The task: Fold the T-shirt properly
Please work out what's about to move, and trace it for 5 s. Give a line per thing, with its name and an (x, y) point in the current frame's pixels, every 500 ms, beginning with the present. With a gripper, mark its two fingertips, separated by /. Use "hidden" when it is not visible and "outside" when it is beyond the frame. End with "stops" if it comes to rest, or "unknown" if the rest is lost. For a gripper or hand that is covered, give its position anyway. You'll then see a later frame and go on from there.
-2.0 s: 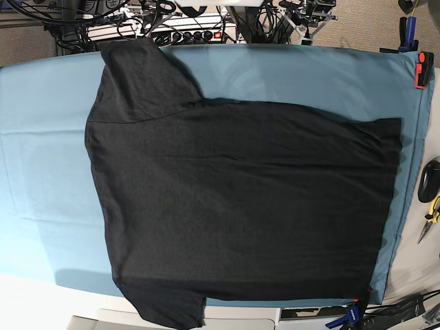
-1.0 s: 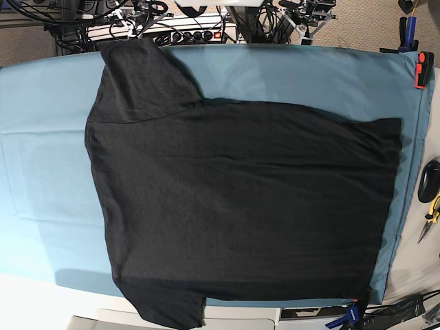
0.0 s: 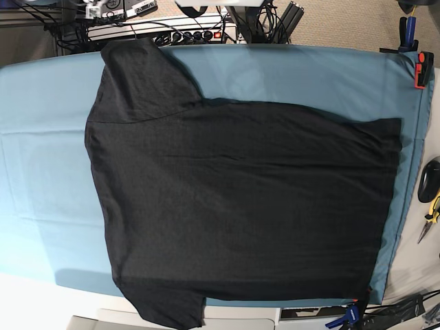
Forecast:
robot's left gripper: outside (368, 18)/(366, 18) (363, 37)/(361, 36) (369, 63)/(362, 60) (373, 71)/(355, 61) (376, 74)/(358, 64) (382, 78)/(364, 70) (396, 109)/(380, 109) outside/(432, 137) (432, 123)/(423, 131) (437, 137)/(425, 143)
robot's right gripper: outside (66, 19)/(65, 19) (68, 55)/(67, 55) (94, 69)/(79, 67) (102, 76)/(89, 71) (108, 83)/(98, 76) (141, 80)/(133, 75) (134, 74)/(133, 73) stops

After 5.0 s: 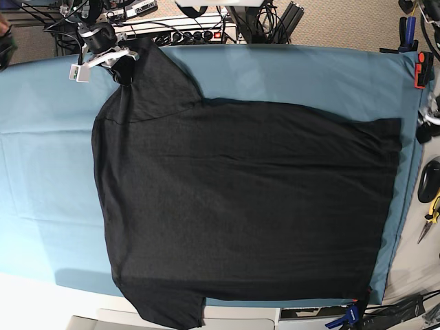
black T-shirt: (232, 195) (232, 195) (232, 195) (232, 195) (232, 195) (232, 195) (232, 195) (232, 195) (230, 184) (228, 171) (226, 157)
robot's left gripper: (437, 137)/(425, 143) (407, 134)/(395, 139) (407, 137)/(394, 141) (409, 137)/(395, 140) (409, 132)/(397, 138) (404, 131)/(393, 137) (397, 131)/(392, 134) (396, 129)/(395, 129) (395, 121)/(394, 121) (420, 94)/(420, 94) (406, 60)/(405, 61)
robot's right gripper: (134, 73)/(132, 73) (133, 73)/(132, 73) (133, 73)/(132, 73) (133, 73)/(132, 73) (133, 73)/(132, 73) (134, 73)/(132, 73) (134, 73)/(132, 73) (134, 73)/(133, 73) (105, 57)/(103, 57) (76, 44)/(74, 45) (77, 21)/(76, 21)

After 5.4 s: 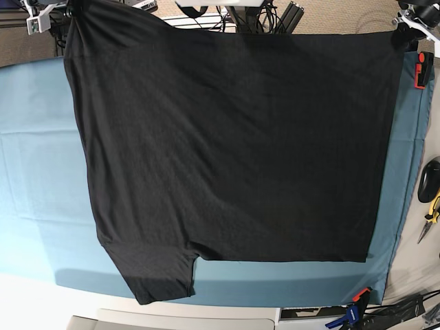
black T-shirt: (225, 145) (226, 145) (226, 150) (226, 161) (227, 171) (225, 181) stops
robot's left gripper: (401, 48)/(401, 48) (398, 54)/(397, 54) (398, 72)/(397, 72) (404, 100)/(403, 100) (387, 122)/(386, 121) (395, 135)/(394, 134) (396, 136)/(395, 136) (406, 145)/(405, 145) (402, 146)/(402, 146) (398, 154)/(397, 154) (397, 153)/(397, 153)
robot's right gripper: (80, 5)/(79, 6) (84, 11)/(82, 11) (65, 49)/(64, 50) (84, 93)/(82, 93) (94, 133)/(93, 133) (95, 147)/(94, 146) (108, 158)/(107, 158) (117, 156)/(116, 156) (110, 156)/(109, 156) (104, 155)/(103, 155) (104, 155)/(103, 155)

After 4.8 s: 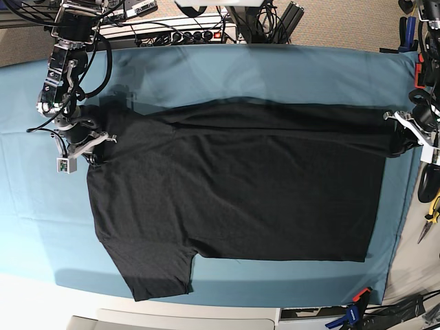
robot's left gripper: (397, 153)/(397, 153) (409, 155)/(390, 152) (409, 150)/(390, 147) (409, 149)/(390, 147) (409, 149)/(390, 147) (409, 149)/(390, 147) (409, 151)/(390, 148) (403, 148)/(385, 147) (409, 142)/(391, 143) (401, 128)/(386, 133) (389, 121)/(379, 124)
robot's right gripper: (104, 155)/(103, 155) (117, 153)/(98, 153) (67, 136)/(55, 128) (92, 118)/(83, 109) (104, 113)/(96, 107) (105, 111)/(97, 105) (105, 110)/(95, 105) (98, 115)/(89, 111) (95, 111)/(94, 111) stops

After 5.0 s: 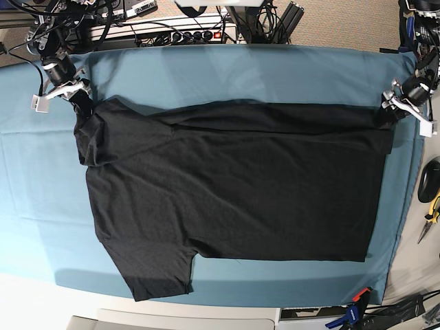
black T-shirt: (225, 185) (225, 185) (226, 179) (225, 164) (223, 153) (223, 151) stops
robot's left gripper: (389, 121)/(379, 124) (382, 120)/(381, 120) (396, 110)/(395, 111) (397, 103)/(396, 103) (396, 90)/(395, 90) (395, 85)/(394, 85) (394, 79)/(393, 79) (395, 79)/(390, 79) (398, 78)/(392, 78) (427, 110)/(417, 108) (412, 170)/(401, 165)
robot's right gripper: (95, 111)/(94, 111) (96, 109)/(95, 109) (93, 98)/(92, 98) (79, 75)/(78, 75) (66, 64)/(66, 64) (65, 66)/(64, 66) (65, 66)/(64, 66) (64, 68)/(56, 64) (48, 70)/(40, 66) (23, 100)/(15, 96) (48, 183)/(34, 181)

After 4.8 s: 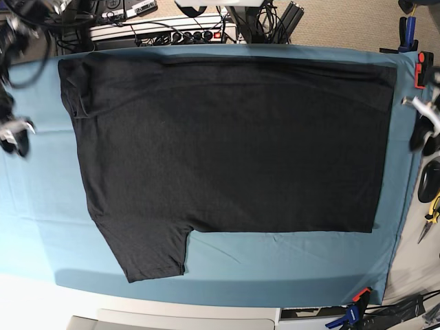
robot's left gripper: (428, 153)/(417, 149) (413, 186)/(402, 183) (410, 188)/(399, 185) (409, 187)/(399, 184) (409, 187)/(399, 184) (409, 187)/(399, 184) (409, 187)/(399, 184) (410, 206)/(403, 207) (369, 247)/(362, 251) (401, 221)/(394, 226) (379, 209)/(373, 214)
robot's right gripper: (29, 146)/(17, 144) (67, 221)/(56, 214) (92, 252)/(83, 243) (93, 225)/(84, 215) (107, 224)/(98, 214) (110, 225)/(102, 215) (109, 218)/(108, 217) (114, 217)/(113, 216) stops

